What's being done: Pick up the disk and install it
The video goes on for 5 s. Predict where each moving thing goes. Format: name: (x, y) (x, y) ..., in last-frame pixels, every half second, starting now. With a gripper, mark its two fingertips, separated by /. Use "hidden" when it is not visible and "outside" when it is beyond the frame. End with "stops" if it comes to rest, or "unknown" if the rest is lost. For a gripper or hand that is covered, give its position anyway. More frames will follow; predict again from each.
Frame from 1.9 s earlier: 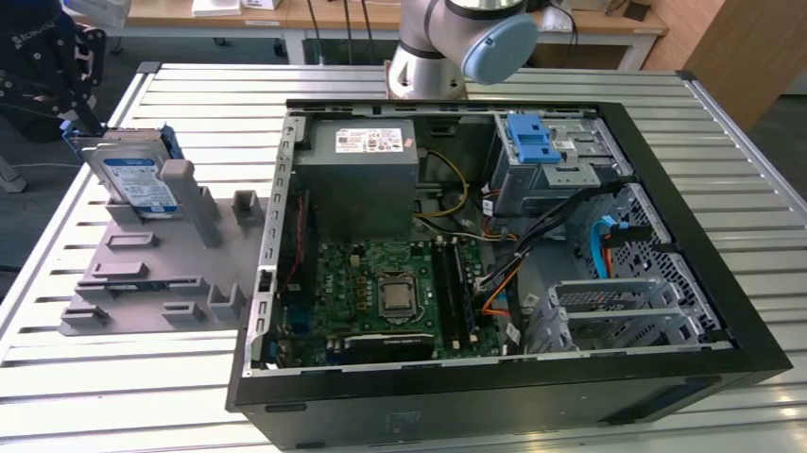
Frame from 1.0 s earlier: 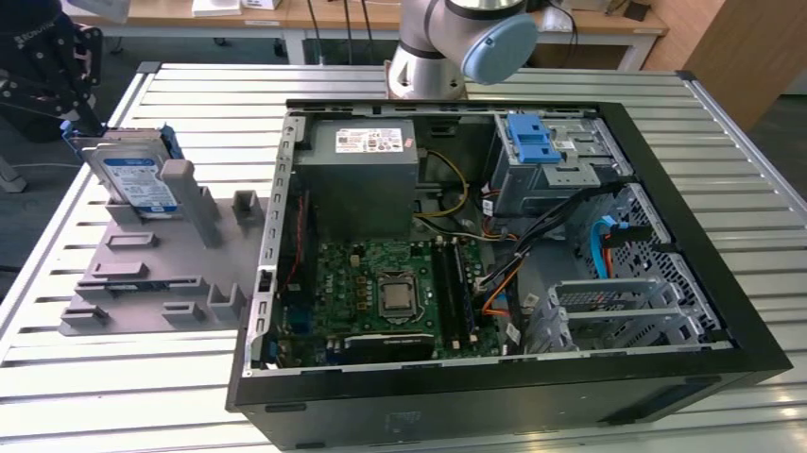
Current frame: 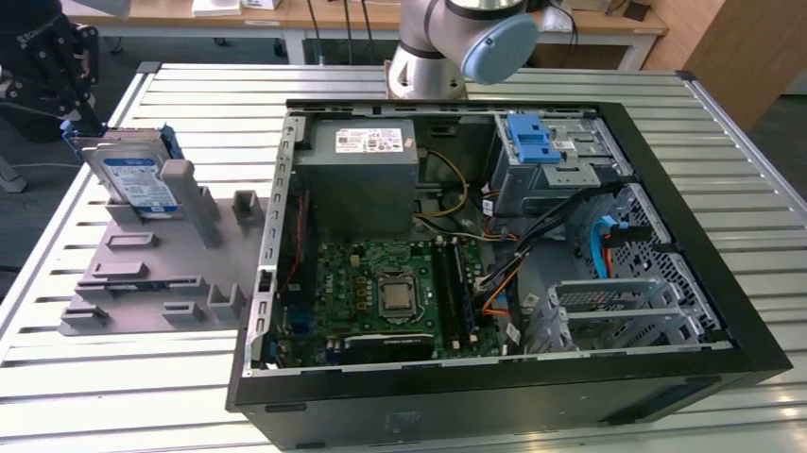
gripper: (93, 133)/(92, 134) (93, 133)/(93, 134) (94, 133)/(94, 134) (94, 133)/(94, 134) (95, 134)/(94, 134) (95, 134)/(94, 134) (91, 134)/(91, 134) (84, 132)/(84, 132) (87, 128)/(82, 135) (91, 120)/(79, 138) (93, 113)/(75, 142)

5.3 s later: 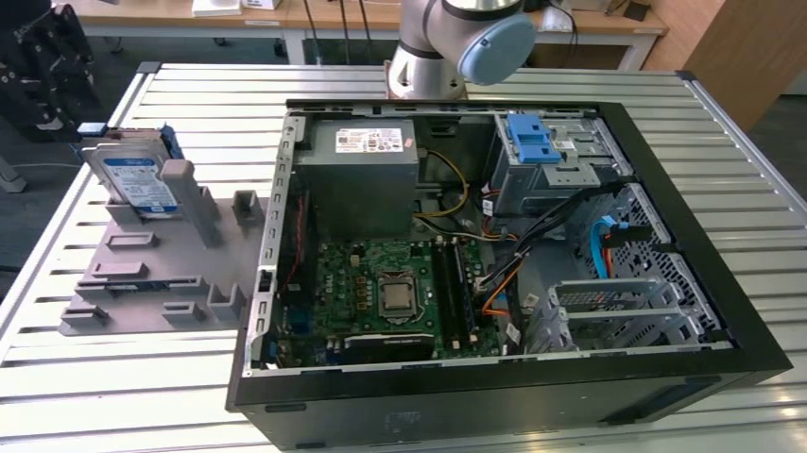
gripper: (94, 111)/(73, 143) (96, 113)/(75, 145) (98, 119)/(78, 151) (101, 125)/(82, 155) (101, 128)/(85, 155) (103, 133)/(87, 159) (104, 137)/(89, 163) (107, 140)/(91, 167) stops

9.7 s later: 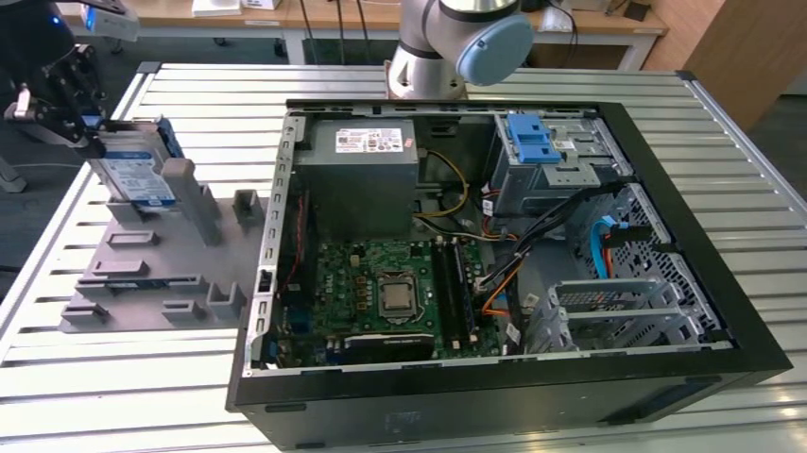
hard disk in blue caddy: (134, 165) (134, 165) (133, 164) (132, 164) (132, 162) (131, 160) (130, 158) (129, 156) (129, 154) stops
gripper: (105, 143)/(96, 158) (104, 142)/(95, 157) (103, 141)/(94, 156) (103, 141)/(94, 156) (103, 140)/(94, 155) (101, 137)/(92, 152) (99, 134)/(89, 149) (97, 131)/(88, 147) (96, 130)/(87, 145) stops

